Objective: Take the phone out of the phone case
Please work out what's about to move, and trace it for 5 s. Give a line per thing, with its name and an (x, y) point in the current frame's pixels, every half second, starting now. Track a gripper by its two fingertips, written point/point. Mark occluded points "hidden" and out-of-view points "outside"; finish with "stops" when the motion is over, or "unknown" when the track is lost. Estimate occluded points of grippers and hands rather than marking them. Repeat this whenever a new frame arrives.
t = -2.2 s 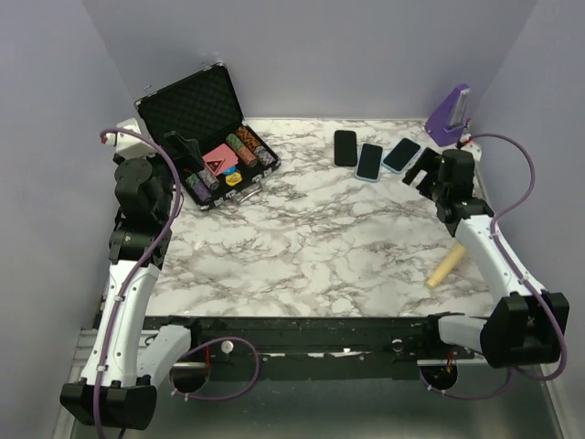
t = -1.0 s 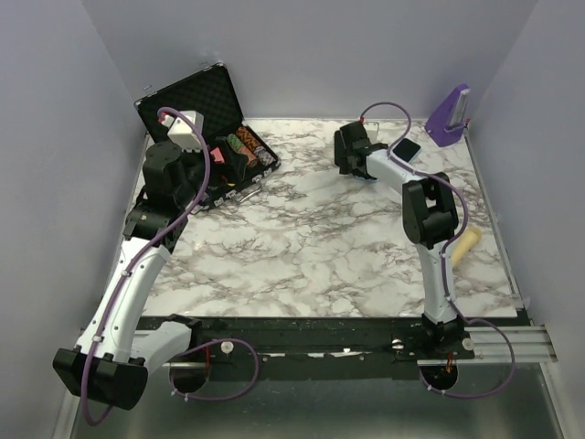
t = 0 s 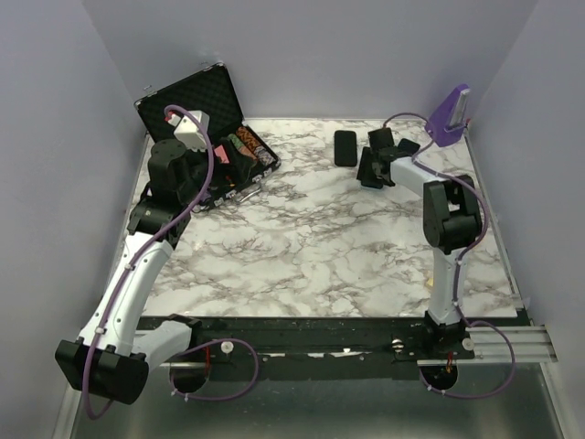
black smartphone: (372, 170) (355, 212) (319, 229) (322, 222) (318, 210) (309, 188) (305, 178) (305, 183) (298, 186) (298, 207) (304, 230)
light blue phone case: (372, 170) (355, 213) (319, 229) (322, 222) (318, 210) (309, 188) (305, 178) (305, 183) (298, 186) (298, 207) (304, 230)
robot's left gripper: (224, 157)/(252, 158) (237, 163)/(264, 162) (252, 201)/(272, 193) (306, 233)/(318, 218) (322, 215)/(322, 215) (305, 178)/(306, 178) (300, 171)/(300, 170) (303, 172)/(303, 172) (292, 187)/(300, 183) (232, 182)/(257, 188) (289, 211)/(301, 222)
robot's right gripper: (362, 180)/(381, 183) (338, 237)/(360, 235) (320, 244)/(339, 234) (321, 241)/(340, 231) (319, 237)/(338, 227) (320, 218)/(339, 217) (320, 215)/(320, 213) (321, 198)/(319, 197) (309, 194)/(309, 194) (305, 204)/(306, 203) (313, 224)/(313, 223)

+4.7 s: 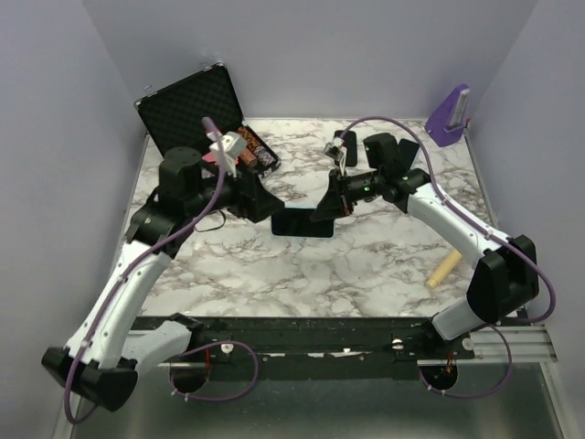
black smartphone: (303, 222) (304, 235) (304, 239) (296, 225) (301, 206) (298, 210) (296, 215) (285, 209) (283, 192) (285, 187) (287, 192)
light blue phone case: (303, 222) (304, 235) (304, 239) (296, 225) (301, 206) (298, 210) (296, 215) (285, 209) (283, 192) (285, 187) (287, 192)
robot's left gripper: (266, 192)/(284, 203) (296, 217)/(305, 229) (306, 238)/(306, 238) (296, 221)/(297, 222) (302, 206)/(302, 206) (288, 191)/(298, 198) (306, 202)/(308, 203) (291, 195)/(291, 195) (281, 173)/(281, 173) (282, 171)/(282, 171) (286, 172)/(286, 172)
robot's right gripper: (311, 218)/(311, 217) (312, 229)/(312, 228) (313, 231)/(312, 230) (312, 221)/(311, 211) (310, 201)/(309, 201) (309, 204)/(308, 203) (306, 211)/(305, 210) (302, 219)/(299, 211) (288, 230)/(284, 227) (289, 230)/(288, 229) (291, 235)/(290, 232)

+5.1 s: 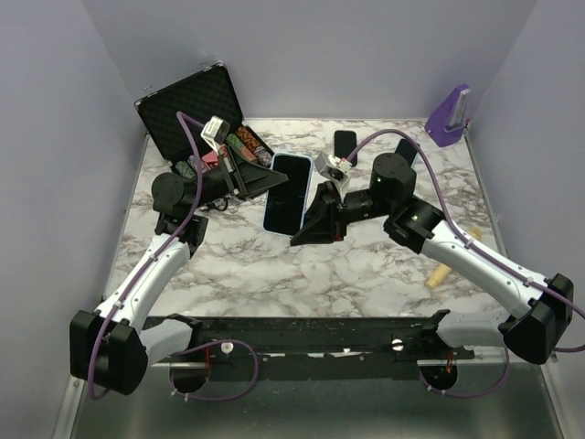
black smartphone: (288, 194) (286, 194) (287, 183) (289, 179) (291, 181) (291, 179) (291, 181) (291, 181) (296, 183) (297, 178) (311, 164)
light blue phone case: (288, 194) (286, 194) (287, 183) (289, 179) (291, 181) (291, 179) (291, 181) (291, 181) (296, 183) (297, 178) (311, 164)
robot's left gripper: (287, 175)/(287, 175) (289, 175)/(289, 175) (289, 165)/(289, 165) (291, 163)/(291, 163) (290, 161)/(290, 161) (290, 160)/(290, 160) (290, 163)/(290, 163) (291, 163)/(291, 163) (297, 165)/(297, 165) (300, 161)/(300, 161) (289, 190)/(299, 191)
robot's right gripper: (291, 238)/(290, 235) (287, 236)/(286, 232) (283, 222)/(284, 222) (293, 217)/(293, 216) (314, 227)/(325, 221) (311, 208)/(312, 207) (308, 212)/(306, 211) (307, 214)/(304, 214) (305, 212)/(303, 212) (295, 202)/(295, 202) (307, 186)/(307, 186)

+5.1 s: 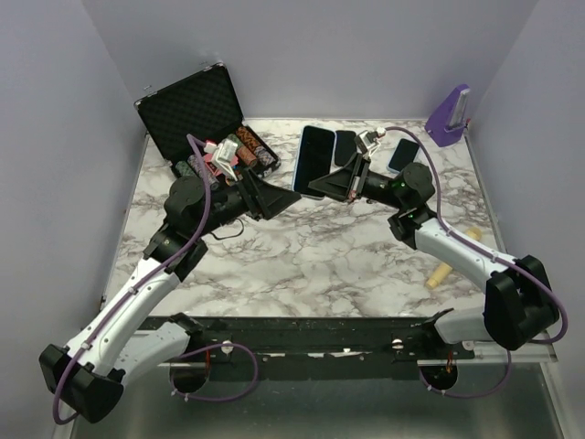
black smartphone: (314, 162) (316, 165) (317, 165) (317, 168) (324, 165) (327, 168) (328, 172) (334, 182) (351, 194) (362, 208) (364, 211)
light blue phone case: (314, 162) (316, 165) (317, 165) (316, 168) (320, 166) (323, 166) (327, 165) (311, 149) (310, 129) (307, 140) (302, 145)
robot's left gripper: (291, 192)/(300, 194) (304, 198)/(305, 199) (305, 198)/(305, 198) (299, 202)/(299, 202) (287, 197)/(295, 201) (293, 193)/(304, 199) (310, 181)/(311, 181) (299, 162)/(299, 162) (305, 130)/(305, 130) (300, 145)/(300, 145) (294, 149)/(295, 148)
robot's right gripper: (308, 186)/(308, 186) (312, 192)/(312, 192) (315, 192)/(315, 192) (315, 191)/(315, 191) (322, 191)/(322, 191) (325, 194)/(325, 194) (324, 198)/(324, 198) (328, 206)/(328, 206) (343, 215)/(343, 215) (356, 229)/(356, 229) (359, 231)/(359, 231)

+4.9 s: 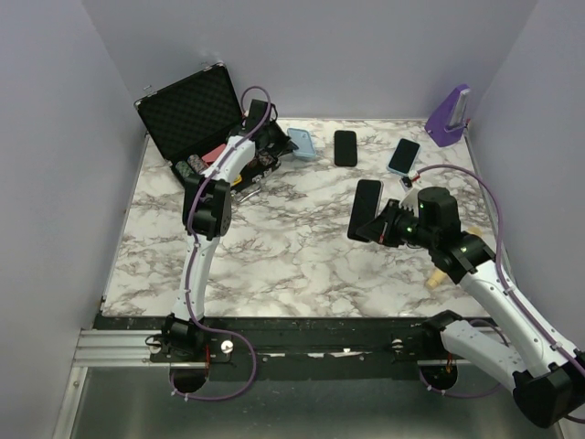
black smartphone: (365, 210) (361, 213) (339, 227) (314, 232) (297, 231) (281, 230) stops
robot's left gripper: (295, 147)/(295, 147) (287, 160)/(296, 150) (274, 162)/(287, 150) (274, 194)/(288, 189) (280, 191)/(296, 187) (270, 186)/(288, 183) (265, 183)/(284, 182) (268, 185)/(289, 187) (268, 189)/(289, 193) (267, 190)/(289, 194) (274, 195)/(293, 188)
robot's right gripper: (359, 231)/(359, 231) (357, 233)/(357, 233) (337, 246)/(337, 246) (314, 251)/(314, 251) (285, 259)/(285, 259) (272, 242)/(273, 244) (275, 243)/(289, 253) (319, 182)/(342, 189) (334, 160)/(357, 162) (336, 155)/(353, 155) (346, 185)/(357, 184)

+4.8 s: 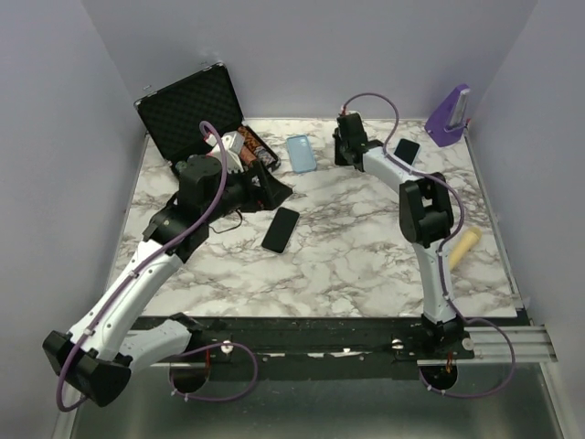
phone in black case: (346, 148) (346, 148) (348, 151) (351, 155) (354, 163) (356, 197) (355, 199) (360, 208) (345, 211) (331, 214) (327, 218)
robot's left gripper: (268, 190)/(290, 188) (276, 194)/(294, 187) (270, 193)/(289, 189) (270, 193)/(289, 189) (270, 193)/(289, 189) (269, 194)/(287, 190) (266, 195)/(285, 192) (268, 197)/(285, 192) (285, 203)/(296, 190) (308, 203)/(320, 193) (315, 198)/(315, 198)
robot's right gripper: (341, 162)/(342, 162) (337, 179)/(363, 179) (337, 155)/(361, 156) (338, 151)/(357, 152) (345, 169)/(364, 169) (345, 205)/(370, 204) (342, 196)/(365, 196) (347, 201)/(369, 199) (339, 207)/(360, 201) (316, 211)/(334, 199) (311, 218)/(329, 205)

